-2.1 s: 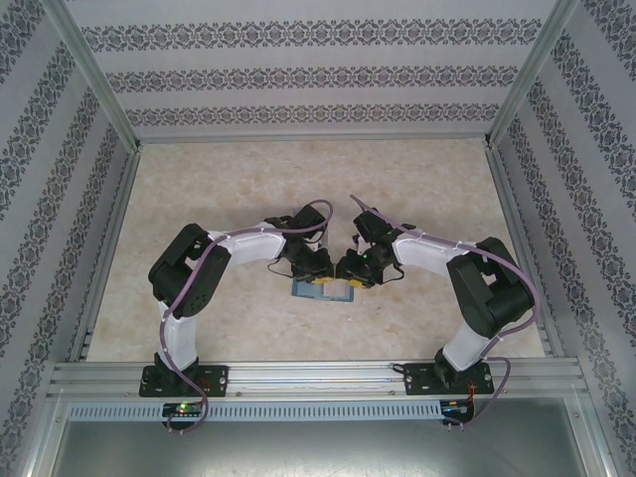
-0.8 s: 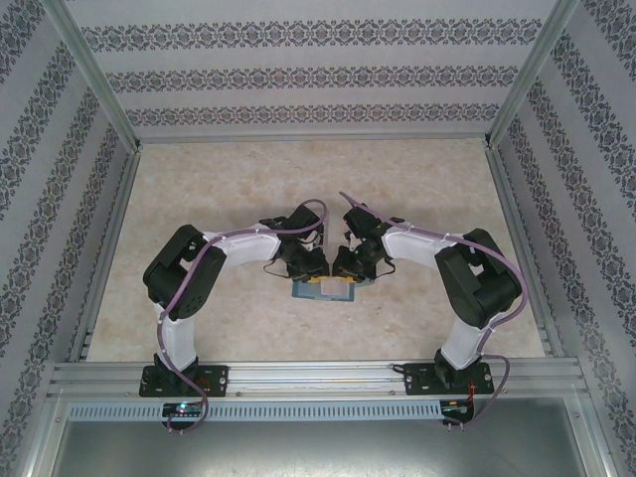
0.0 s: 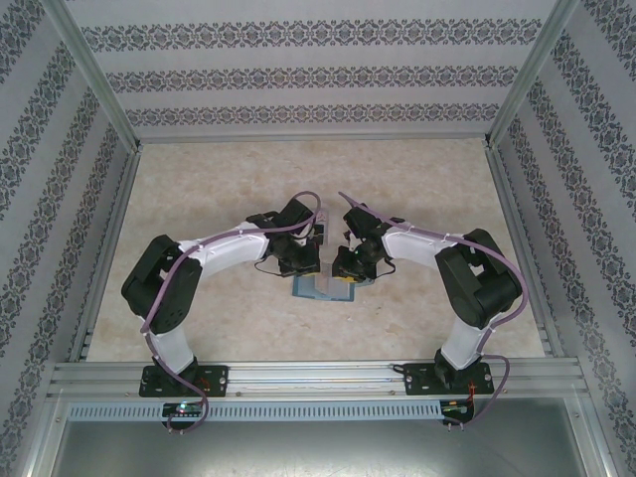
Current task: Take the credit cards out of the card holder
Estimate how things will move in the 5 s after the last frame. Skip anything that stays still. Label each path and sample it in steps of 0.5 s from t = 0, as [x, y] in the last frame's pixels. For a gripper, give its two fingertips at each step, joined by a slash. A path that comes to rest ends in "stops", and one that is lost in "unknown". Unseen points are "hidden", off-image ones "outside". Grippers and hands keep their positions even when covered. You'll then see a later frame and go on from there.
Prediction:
pale pink credit card: [322, 278] [314, 267] [320, 241] [311, 220] [309, 216] [309, 216] [309, 216] [309, 216] [309, 216] hidden hidden
robot's left gripper: [321, 273]/[321, 273] [316, 262]/[316, 262] [318, 238]/[318, 238] [319, 221]/[319, 221] [313, 209]/[313, 209] [313, 214]/[313, 214] [312, 203]/[312, 212] [316, 189]/[320, 198] [321, 203]/[327, 205] [332, 242]/[337, 241] [345, 275]/[350, 274]
robot's right gripper: [334, 275]/[341, 277] [336, 275]/[343, 277] [338, 273]/[345, 275] [346, 265]/[353, 267] [351, 262]/[358, 264] [351, 263]/[358, 265] [351, 265]/[359, 267] [351, 265]/[358, 267] [351, 264]/[358, 266] [355, 260]/[362, 263] [360, 257]/[367, 260]

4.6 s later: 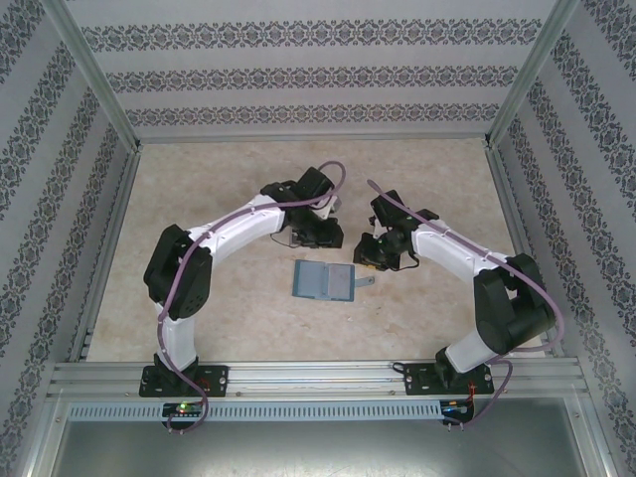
robot's left gripper: [337, 248]/[343, 248] [345, 280]/[351, 280] [348, 291]/[352, 290] [344, 292]/[347, 292] [339, 293]/[339, 293] [337, 292]/[337, 292] [337, 292]/[337, 292] [337, 284]/[337, 284] [329, 270]/[329, 270] [334, 280]/[334, 280] [346, 289]/[347, 288]
robot's right gripper: [355, 260]/[363, 262] [361, 257]/[368, 260] [361, 260]/[369, 263] [355, 262]/[365, 265] [343, 270]/[353, 273] [336, 270]/[347, 274] [334, 268]/[344, 273] [333, 268]/[342, 272] [330, 269]/[339, 273] [329, 264]/[338, 269] [354, 251]/[362, 256]

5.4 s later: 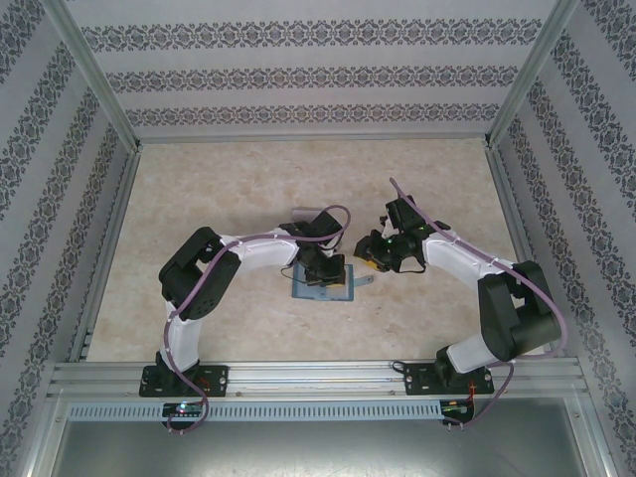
pale pink credit card: [339, 282] [339, 282] [337, 281] [337, 281] [337, 281] [335, 280] [328, 275] [331, 276] [336, 277] [332, 278] [329, 278]
robot's left gripper: [345, 287]/[346, 287] [338, 287]/[338, 287] [334, 289]/[334, 289] [333, 289]/[333, 289] [322, 267]/[322, 267] [305, 267]/[305, 267] [295, 269]/[295, 269] [296, 294]/[296, 294] [301, 290]/[301, 290] [287, 280]/[287, 280] [272, 272]/[272, 272]
robot's right gripper: [354, 254]/[362, 259] [337, 266]/[346, 271] [332, 267]/[341, 271] [327, 265]/[337, 270] [320, 265]/[330, 270] [307, 262]/[317, 267] [295, 266]/[306, 270] [304, 266]/[308, 268] [322, 267]/[323, 267] [301, 273]/[313, 275] [287, 278]/[301, 282]

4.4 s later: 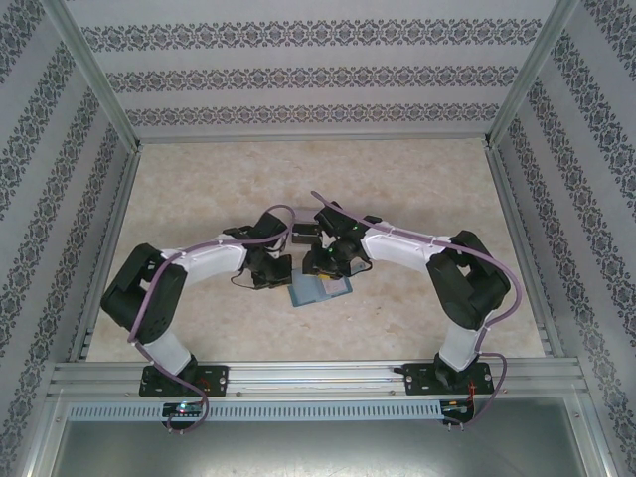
robot's left gripper: [293, 285]/[293, 285] [273, 271]/[273, 271] [277, 272]/[277, 272] [298, 267]/[298, 267] [321, 277]/[323, 277] [330, 275]/[330, 275] [332, 274]/[332, 274] [326, 278]/[327, 278] [326, 280]/[330, 278] [323, 280]/[328, 278] [319, 280]/[324, 279]
robot's right gripper: [305, 272]/[316, 274] [289, 277]/[303, 281] [279, 269]/[293, 274] [298, 260]/[311, 266] [323, 270]/[337, 277] [330, 264]/[343, 271] [342, 254]/[355, 262] [342, 255]/[355, 262] [341, 256]/[354, 264] [327, 262]/[339, 269] [323, 263]/[335, 270]

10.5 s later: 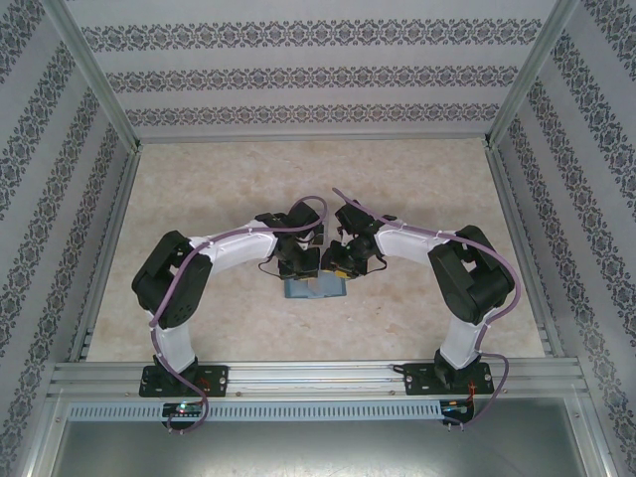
pale pink credit card: [309, 274] [310, 273] [311, 263] [312, 241] [313, 219] [312, 212] stops
robot's left gripper: [317, 279]/[317, 279] [315, 272]/[315, 272] [315, 276]/[315, 276] [311, 267]/[311, 267] [312, 223]/[312, 223] [310, 214]/[310, 214] [307, 216]/[307, 216] [309, 206]/[308, 213] [295, 185]/[302, 216] [232, 202]/[260, 222] [189, 230]/[223, 235]
robot's right gripper: [323, 268]/[334, 272] [325, 268]/[336, 271] [331, 261]/[342, 265] [338, 256]/[349, 259] [356, 252]/[367, 257] [361, 256]/[372, 260] [362, 257]/[373, 262] [362, 259]/[374, 263] [362, 242]/[394, 250] [387, 226]/[421, 223] [405, 225]/[439, 222]

